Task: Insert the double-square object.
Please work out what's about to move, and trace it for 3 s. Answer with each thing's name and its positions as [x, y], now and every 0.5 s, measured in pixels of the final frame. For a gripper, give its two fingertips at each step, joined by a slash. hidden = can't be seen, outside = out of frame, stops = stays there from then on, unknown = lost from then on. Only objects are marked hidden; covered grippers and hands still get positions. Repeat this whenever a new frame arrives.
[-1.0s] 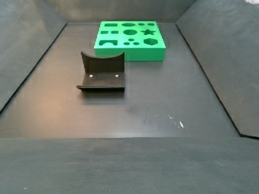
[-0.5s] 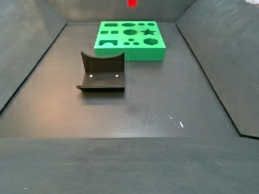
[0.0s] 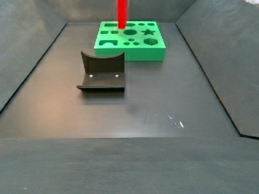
red double-square peg: [122, 12] [116, 15] [110, 17] [110, 17] [109, 17] [108, 17] [108, 19]
robot gripper: [128, 7]/[117, 7] [123, 11]/[115, 10] [119, 15]/[112, 14] [117, 16]/[113, 14] [116, 17]/[114, 15] [115, 18]/[114, 16] [115, 20]/[114, 17]

